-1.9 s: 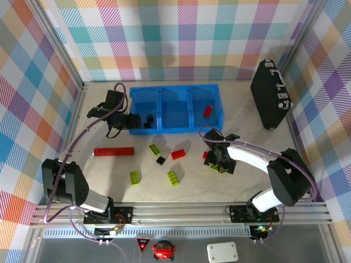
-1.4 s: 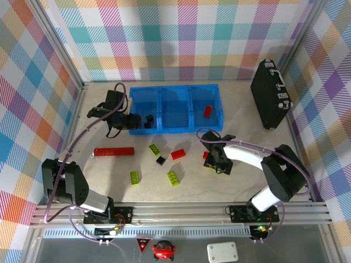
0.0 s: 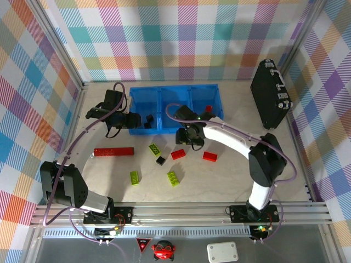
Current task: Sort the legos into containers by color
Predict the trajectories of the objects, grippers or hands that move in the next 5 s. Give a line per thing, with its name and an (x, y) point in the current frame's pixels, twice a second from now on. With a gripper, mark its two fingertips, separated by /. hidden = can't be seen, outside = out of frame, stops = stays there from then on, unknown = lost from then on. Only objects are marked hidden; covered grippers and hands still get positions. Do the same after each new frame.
robot's left gripper: (129, 122)/(138, 121) (130, 122)/(138, 121) (130, 122)/(138, 121) (130, 121)/(138, 121) (129, 121)/(138, 121) (128, 121)/(137, 120) (127, 122)/(136, 122) (132, 126)/(141, 126) (130, 143)/(140, 143) (127, 141)/(137, 142) (127, 139)/(138, 141)
robot's right gripper: (181, 141)/(193, 142) (168, 130)/(180, 129) (169, 122)/(180, 122) (169, 121)/(180, 120) (170, 122)/(181, 121) (169, 118)/(182, 117) (178, 117)/(191, 116) (187, 132)/(201, 131) (195, 144)/(210, 144) (202, 151)/(221, 156) (202, 154)/(218, 160)

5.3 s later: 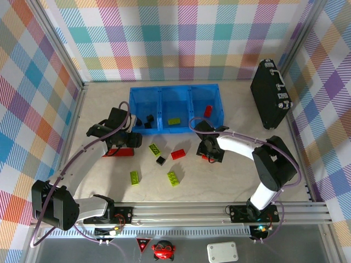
red lego brick: (209, 157) (210, 156) (210, 155) hidden (205, 120) stops
robot's left gripper: (128, 139)/(138, 141) (129, 139)/(139, 141) (128, 139)/(139, 140) (127, 138)/(137, 139) (125, 138)/(136, 139) (124, 138)/(135, 139) (124, 138)/(135, 139) (124, 138)/(135, 139) (125, 138)/(136, 140) (129, 147)/(140, 146) (146, 153)/(157, 154)
robot's right gripper: (203, 154)/(215, 158) (203, 153)/(215, 157) (204, 147)/(216, 149) (201, 123)/(213, 124) (200, 117)/(211, 118) (202, 118)/(213, 119) (201, 119)/(213, 120) (200, 117)/(214, 118) (203, 114)/(218, 116) (206, 127)/(221, 130) (207, 133)/(221, 136)

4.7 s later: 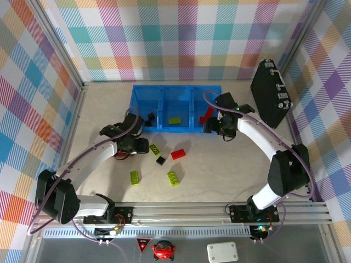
robot's left gripper: (134, 149)/(145, 149) (151, 154)/(161, 155) (156, 159)/(166, 161) (160, 161)/(169, 164) (156, 161)/(166, 164) (152, 165)/(161, 167) (153, 165)/(160, 167) (153, 163)/(160, 164) (150, 141)/(157, 142) (141, 121)/(148, 121) (141, 118)/(147, 117)
robot's right gripper: (207, 131)/(221, 133) (208, 134)/(222, 136) (208, 134)/(222, 136) (209, 135)/(223, 137) (210, 136)/(223, 139) (209, 136)/(223, 139) (209, 136)/(223, 139) (209, 137)/(223, 139) (215, 142)/(229, 145) (217, 145)/(231, 148) (218, 146)/(233, 149)

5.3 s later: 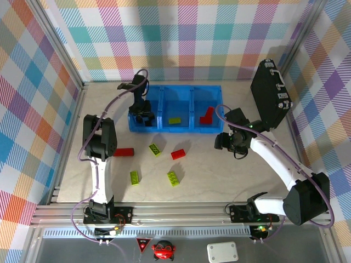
robot's left gripper: (140, 114)/(146, 113) (141, 106)/(146, 106) (141, 110)/(146, 110) (140, 113)/(147, 113) (140, 113)/(147, 113) (138, 110)/(146, 110) (134, 122)/(142, 121) (138, 137)/(149, 136) (135, 152)/(146, 151) (122, 152)/(134, 150) (121, 150)/(133, 149)
robot's right gripper: (219, 146)/(233, 149) (219, 147)/(233, 150) (219, 147)/(233, 150) (219, 147)/(233, 150) (219, 146)/(234, 150) (219, 147)/(233, 150) (214, 147)/(227, 150) (207, 150)/(220, 152) (194, 152)/(207, 152) (175, 153)/(189, 150) (169, 155)/(184, 151)

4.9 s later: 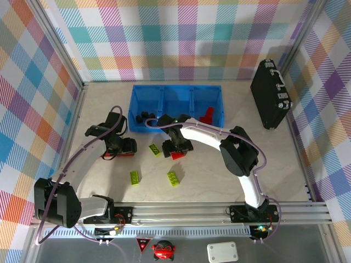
red lego brick: (178, 155) (178, 155) (178, 155) (179, 154) (180, 154) (184, 143) (195, 127) (203, 113) (203, 108) stops
robot's right gripper: (170, 155)/(185, 151) (171, 155)/(185, 151) (172, 155)/(185, 151) (172, 155)/(184, 152) (173, 155)/(185, 151) (177, 143)/(189, 140) (191, 125)/(204, 124) (199, 108)/(211, 109) (198, 107)/(209, 110) (198, 109)/(208, 112) (198, 105)/(207, 111)

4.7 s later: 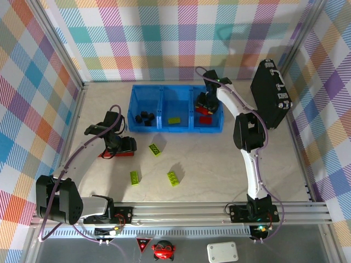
lime green lego brick: (134, 178) (134, 178) (134, 178) (134, 178) (134, 178) (134, 178) (134, 178) (134, 178) (134, 178) (139, 168) (151, 152)
robot's left gripper: (121, 150)/(132, 148) (121, 150)/(132, 148) (121, 150)/(132, 148) (121, 150)/(132, 148) (121, 151)/(133, 149) (125, 165)/(136, 162) (128, 178)/(138, 175) (130, 179)/(138, 177) (131, 179)/(138, 178) (135, 171)/(141, 169) (147, 153)/(153, 152)
robot's right gripper: (198, 107)/(207, 111) (197, 105)/(206, 111) (197, 105)/(208, 111) (199, 103)/(210, 110) (199, 109)/(212, 115) (202, 124)/(215, 129) (202, 129)/(214, 133) (201, 129)/(213, 133) (202, 130)/(213, 134) (203, 132)/(215, 136) (209, 136)/(221, 140)

